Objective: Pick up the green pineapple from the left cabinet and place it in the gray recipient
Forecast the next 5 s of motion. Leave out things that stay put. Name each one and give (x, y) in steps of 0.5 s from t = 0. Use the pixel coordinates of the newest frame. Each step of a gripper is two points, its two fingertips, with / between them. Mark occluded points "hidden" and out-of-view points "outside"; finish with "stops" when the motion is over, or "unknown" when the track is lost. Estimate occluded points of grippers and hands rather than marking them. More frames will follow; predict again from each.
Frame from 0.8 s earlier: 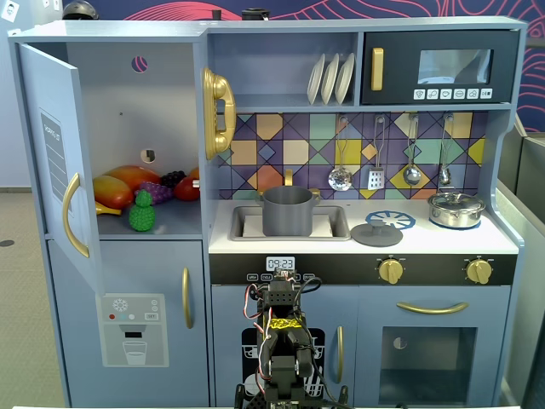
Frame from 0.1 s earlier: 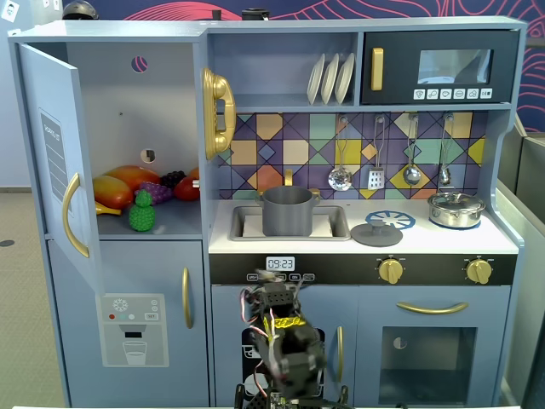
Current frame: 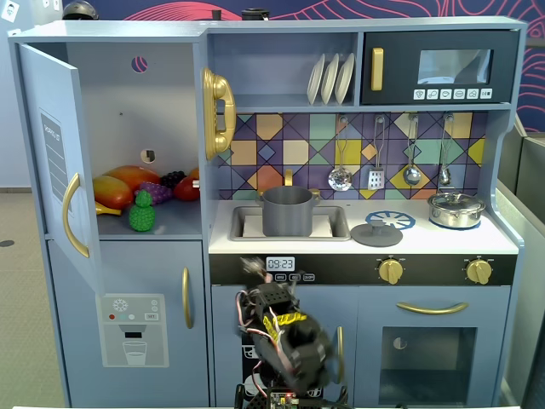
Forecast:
green toy pineapple: (142, 212) (142, 212) (142, 212) (142, 212) (142, 212) (142, 212) (136, 200) (162, 180) (235, 161) (274, 153) hidden
black robot gripper: (244, 291)/(249, 287) (142, 255)/(166, 245) (128, 228)/(160, 214) (127, 225)/(160, 212) (121, 222)/(156, 211) (119, 219)/(150, 210) (115, 205)/(145, 196) (146, 187)/(173, 179) (222, 167)/(246, 163) (266, 159)/(290, 160) (272, 167)/(300, 168)

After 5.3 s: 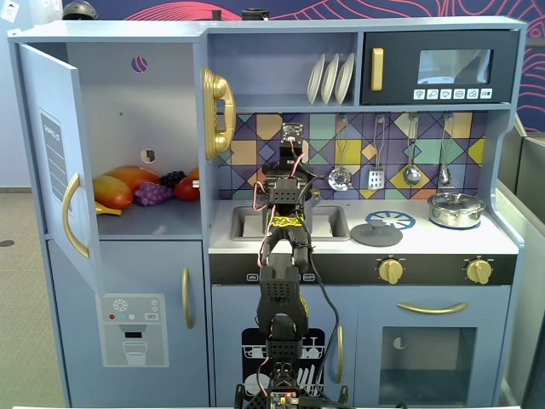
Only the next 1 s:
black robot gripper: (267, 165)/(301, 169) (274, 221)/(294, 222) (280, 279)/(287, 279)

